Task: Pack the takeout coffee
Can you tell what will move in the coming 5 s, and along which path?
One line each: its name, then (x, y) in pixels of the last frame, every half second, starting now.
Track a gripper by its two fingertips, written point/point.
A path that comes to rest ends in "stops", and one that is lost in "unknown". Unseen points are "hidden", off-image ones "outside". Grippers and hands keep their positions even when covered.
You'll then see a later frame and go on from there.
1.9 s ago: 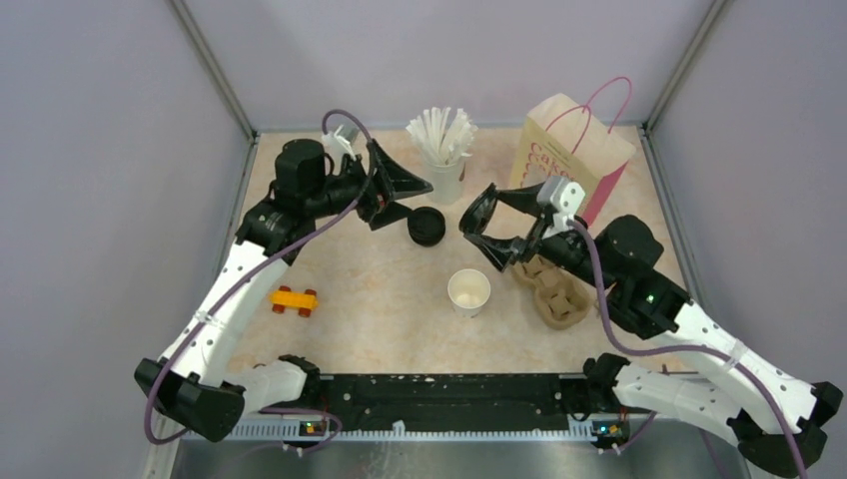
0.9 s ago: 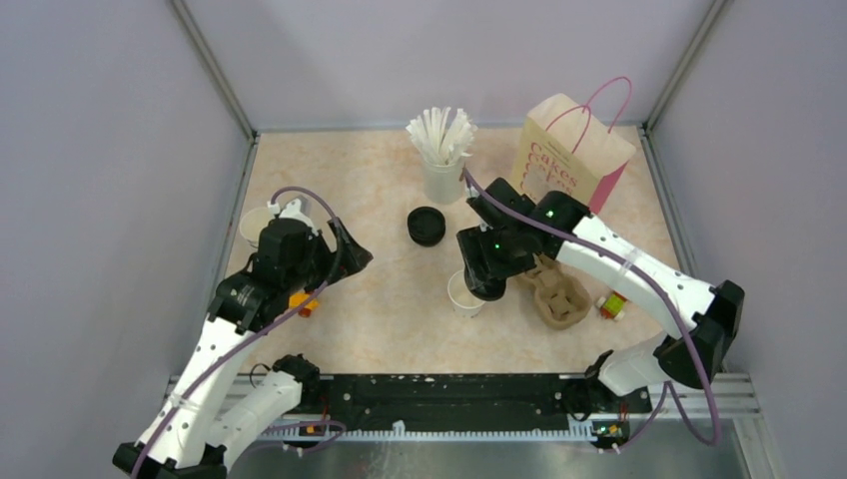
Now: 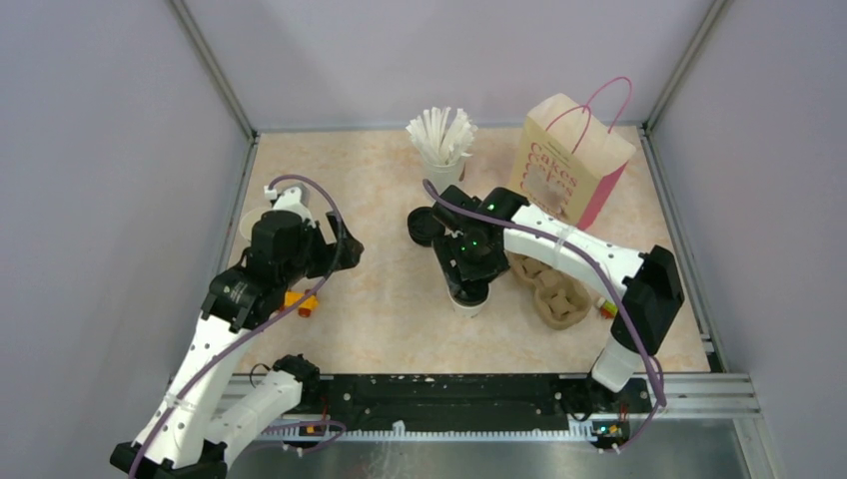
robot's left gripper: (323, 255)/(360, 246) (323, 254)/(361, 246) (324, 254)/(361, 246) (326, 255)/(363, 246) (356, 264)/(385, 257) (398, 294)/(418, 281) (431, 295)/(448, 282) (441, 296)/(456, 285) (441, 293)/(455, 283) (432, 292)/(442, 285) (428, 298)/(433, 295)
robot's right gripper: (456, 291)/(487, 281) (454, 294)/(486, 282) (455, 295)/(489, 283) (453, 294)/(491, 281) (455, 280)/(488, 270) (465, 280)/(474, 277) (468, 284)/(473, 282) (466, 282)/(471, 281) (464, 285)/(469, 284) stops

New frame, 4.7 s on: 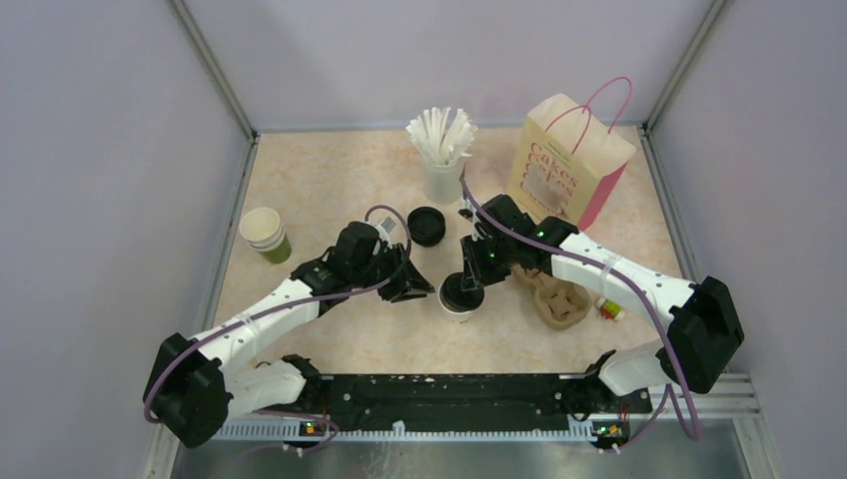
robot's left gripper: (427, 293)/(434, 289) (429, 301)/(434, 298) (434, 305)/(439, 301) (435, 305)/(440, 302) (429, 308)/(439, 302) (430, 292)/(446, 284) (436, 293)/(448, 287) (437, 295)/(447, 290) (437, 297)/(449, 291) (433, 309)/(449, 301) (437, 309)/(448, 303)

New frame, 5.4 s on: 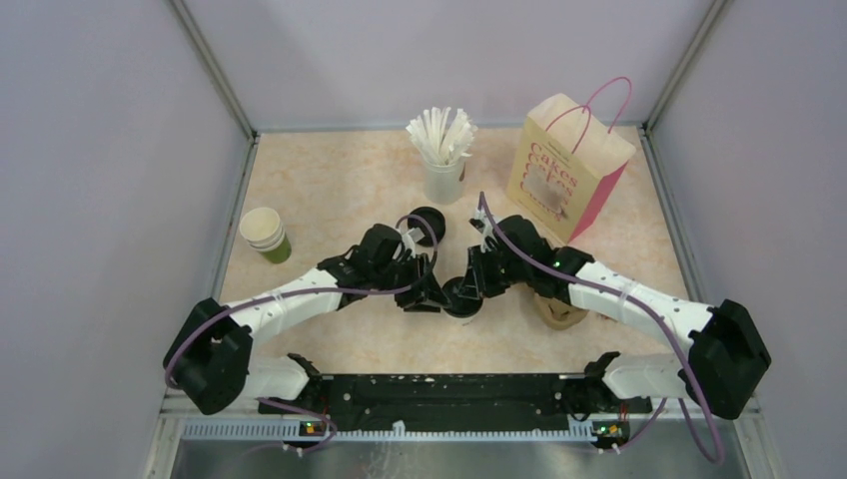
robot's left gripper: (441, 311)/(450, 307) (430, 298)/(447, 293) (429, 294)/(446, 289) (434, 294)/(448, 290) (437, 295)/(450, 292) (437, 259)/(463, 254) (416, 239)/(449, 239) (398, 267)/(431, 270) (426, 277)/(448, 279) (442, 274)/(461, 276) (444, 279)/(461, 282)
robot's right gripper: (460, 292)/(464, 291) (461, 290)/(466, 289) (466, 277)/(480, 274) (474, 290)/(486, 288) (476, 296)/(484, 295) (474, 242)/(502, 240) (519, 176)/(565, 165) (543, 170)/(579, 159) (523, 162)/(555, 158) (524, 178)/(555, 173) (522, 179)/(553, 173)

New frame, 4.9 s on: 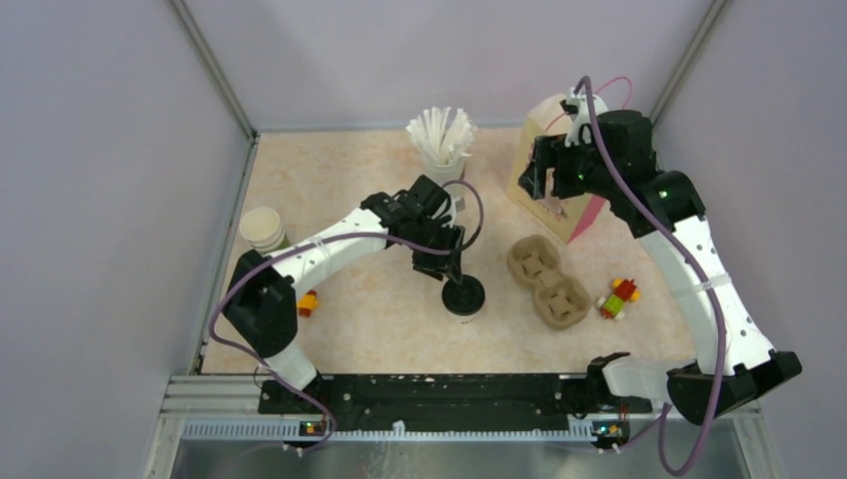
black cup lid: (463, 295) (463, 295) (465, 298) (472, 308) (472, 308) (472, 311) (473, 311) (473, 312) (472, 311) (472, 311) (460, 296)
white paper coffee cup: (463, 299) (463, 299) (467, 303) (472, 312) (472, 312) (472, 314) (472, 314) (472, 314) (471, 314) (472, 314) (460, 298)
robot's left gripper: (444, 279)/(461, 281) (448, 282)/(455, 284) (431, 270)/(436, 271) (427, 247)/(455, 248) (458, 276)/(489, 297) (459, 289)/(486, 318) (459, 289)/(485, 319) (463, 289)/(488, 319) (461, 286)/(487, 317) (458, 295)/(483, 326) (456, 290)/(480, 317)
robot's right gripper: (521, 179)/(552, 173) (522, 177)/(553, 171) (522, 178)/(553, 173) (513, 201)/(547, 197) (531, 218)/(568, 220) (606, 189)/(642, 202) (606, 189)/(641, 205) (602, 188)/(638, 203) (595, 186)/(632, 200) stops

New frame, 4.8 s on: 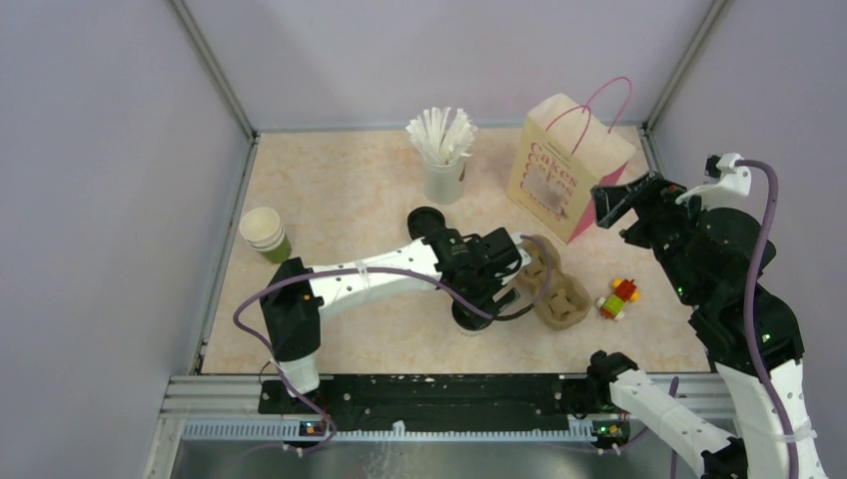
black cup lid: (472, 311) (436, 266) (358, 231) (352, 232) (352, 232) hidden hidden hidden hidden hidden (352, 232)
white paper coffee cup: (472, 314) (436, 269) (358, 236) (353, 238) (353, 238) hidden hidden hidden hidden (353, 238) (353, 238)
paper bag with pink handles: (570, 167) (570, 167) (570, 167) (570, 167) (570, 167) (570, 167) (570, 167) (570, 167) (569, 166) (592, 164) (561, 168)
robot's left gripper: (459, 295)/(482, 323) (418, 258)/(449, 274) (340, 230)/(374, 232) (333, 232)/(369, 231) (334, 211)/(373, 208) (362, 248)/(397, 252) (358, 255)/(394, 259) (351, 251)/(389, 255) (349, 250)/(388, 253) (338, 247)/(379, 248) (331, 234)/(374, 236)
robot's right gripper: (595, 185)/(633, 198) (581, 193)/(618, 203) (570, 201)/(607, 209) (568, 205)/(606, 212) (571, 195)/(601, 212) (593, 149)/(614, 166) (628, 154)/(643, 172) (624, 156)/(636, 172) (620, 164)/(621, 165) (634, 129)/(634, 129) (614, 127)/(614, 127)

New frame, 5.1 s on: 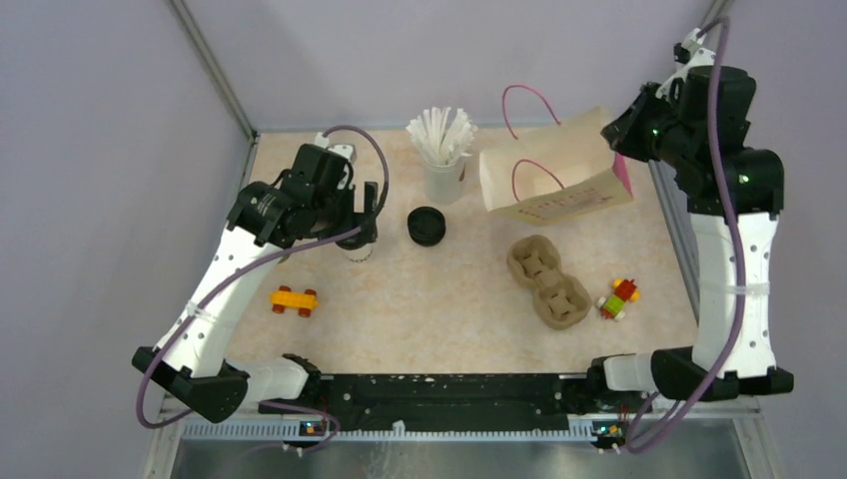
paper bag with pink handles: (555, 169) (509, 230) (446, 276) (442, 275) (449, 274) (457, 272) stops
robot's left gripper: (332, 231)/(374, 233) (329, 208)/(371, 206) (314, 218)/(358, 216) (318, 222)/(361, 220) (320, 224)/(361, 219) (320, 227)/(360, 221) (342, 210)/(381, 206) (353, 221)/(389, 216) (357, 231)/(391, 226) stops
robot's right gripper: (605, 129)/(606, 129) (548, 181)/(548, 181) (477, 219)/(478, 219) (489, 225)/(496, 223) (489, 220)/(491, 219) (481, 194)/(500, 186) (527, 199)/(547, 199) (538, 266)/(558, 276) (545, 250)/(564, 247) (540, 267)/(555, 262) (539, 277)/(554, 271)

